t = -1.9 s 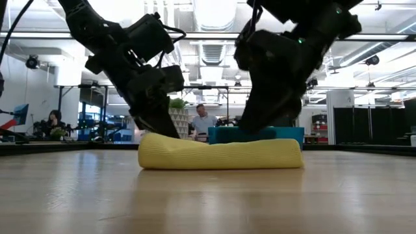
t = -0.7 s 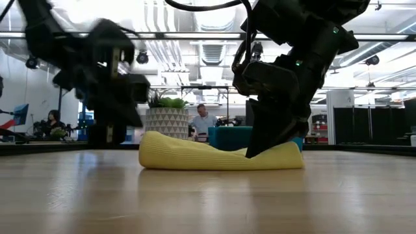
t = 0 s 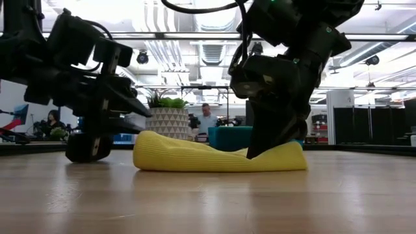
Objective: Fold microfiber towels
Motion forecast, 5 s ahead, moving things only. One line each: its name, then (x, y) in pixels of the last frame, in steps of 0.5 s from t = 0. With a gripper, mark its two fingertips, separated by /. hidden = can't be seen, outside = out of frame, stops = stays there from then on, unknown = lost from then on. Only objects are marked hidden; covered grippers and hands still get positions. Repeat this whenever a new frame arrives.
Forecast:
robot's left gripper: (142, 136)/(146, 124) (134, 158)/(145, 128) (132, 166)/(149, 133) (144, 185)/(163, 157) (155, 182)/(173, 157) (150, 183)/(161, 168) (146, 173)/(153, 166) (165, 151)/(171, 146) (167, 141)/(169, 140) (186, 137)/(184, 139) (196, 150)/(191, 147)

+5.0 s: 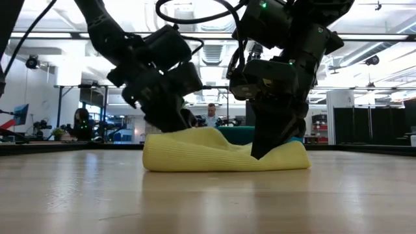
yellow microfiber towel: (224, 153) (224, 153) (222, 151) (223, 153) (224, 155) (224, 156) (227, 156) (237, 155) (245, 155) (252, 156) (253, 157)
robot's left gripper: (196, 150)/(191, 147) (179, 144)/(178, 143) (180, 120)/(180, 120) (171, 129)/(171, 129) (167, 137)/(167, 137) (170, 139)/(170, 139) (181, 111)/(181, 111) (155, 135)/(155, 135) (181, 106)/(181, 106) (201, 158)/(201, 158) (219, 80)/(219, 80)
robot's right gripper: (259, 166)/(261, 167) (259, 167)/(260, 168) (259, 167)/(260, 168) (258, 167)/(260, 168) (258, 167)/(260, 168) (258, 167)/(260, 168) (245, 133)/(247, 134) (259, 155)/(261, 156) (267, 133)/(269, 134) (302, 155)/(304, 156) (310, 106)/(312, 108)

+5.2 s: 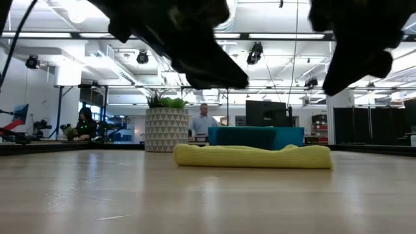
yellow microfiber towel: (253, 157) (253, 157) (242, 156) (227, 155) (227, 155) (239, 142) (258, 119) (250, 113) (250, 115) (253, 112) (268, 102)
robot's left gripper: (242, 81)/(241, 77) (317, 119)/(338, 125) (291, 165)/(312, 178) (289, 130)/(303, 138) (260, 153)/(272, 164) (246, 199)/(253, 203) (265, 106)/(265, 106) (255, 67)/(255, 67) (257, 65)/(257, 65) (257, 63)/(257, 63) (253, 63)/(253, 62)
robot's right gripper: (324, 93)/(325, 95) (381, 48)/(380, 53) (401, 27)/(398, 33) (407, 36)/(403, 41) (407, 36)/(403, 41) (411, 30)/(407, 36) outside/(384, 1) (317, 10)/(307, 28) (289, 71)/(282, 77) (283, 86)/(277, 89) (284, 77)/(284, 77)

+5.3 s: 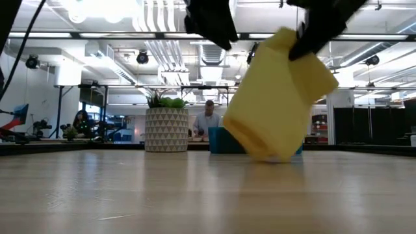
yellow microfiber towel: (276, 96) (257, 75) (248, 55) (249, 57) (240, 64) (237, 75) (240, 92) (246, 108) (246, 119) (252, 117) (247, 117)
robot's left gripper: (229, 49)/(234, 43) (234, 33)/(241, 23) (225, 64)/(229, 56) (220, 55)/(220, 54) (210, 69)/(210, 69) (201, 57)/(202, 55) (192, 44)/(196, 38) (191, 48)/(197, 41) (187, 61)/(193, 54) stops
robot's right gripper: (290, 62)/(290, 62) (270, 38)/(270, 38) (258, 18)/(258, 19) (268, 30)/(268, 30) (264, 45)/(264, 45) (248, 48)/(248, 48) (246, 68)/(246, 68) (242, 89)/(242, 89) (246, 110)/(246, 110) (251, 108)/(251, 108) (242, 111)/(242, 111)

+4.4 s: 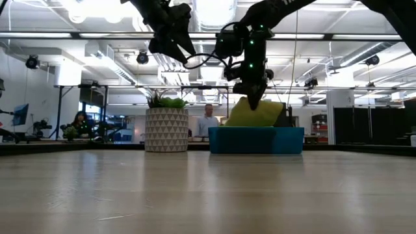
yellow microfiber towel: (254, 117) (248, 116) (246, 119) (246, 120) stops
robot's left gripper: (187, 61)/(194, 54) (187, 61)/(194, 54) (190, 59)/(196, 50) (190, 58)/(196, 49) (209, 77)/(214, 69) (225, 105)/(225, 105) (224, 99)/(224, 99) (224, 99)/(225, 98) (223, 110)/(224, 109) (223, 113)/(224, 113) (228, 121)/(228, 121)
robot's right gripper: (254, 108)/(254, 108) (243, 109)/(243, 109) (241, 118)/(241, 118) (238, 119)/(240, 118) (244, 89)/(247, 92) (258, 120)/(258, 120) (253, 111)/(253, 111) (244, 131)/(244, 131) (252, 122)/(252, 122) (258, 133)/(258, 133) (241, 119)/(242, 119)

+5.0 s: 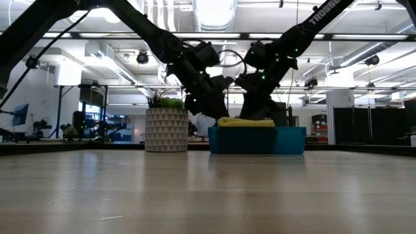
robot's left gripper: (228, 121)/(228, 121) (223, 129)/(224, 129) (225, 127)/(226, 126) (225, 128)/(225, 127) (226, 119)/(227, 119) (225, 117)/(226, 116) (220, 119)/(220, 119) (219, 117)/(219, 117) (222, 48)/(222, 48) (231, 9)/(231, 9) outside
robot's right gripper: (241, 119)/(242, 119) (244, 127)/(244, 127) (229, 116)/(229, 116) (220, 119)/(220, 119) (246, 121)/(246, 121) (252, 124)/(252, 124) (250, 130)/(250, 130) (254, 118)/(255, 119) (257, 46)/(257, 46) outside outside

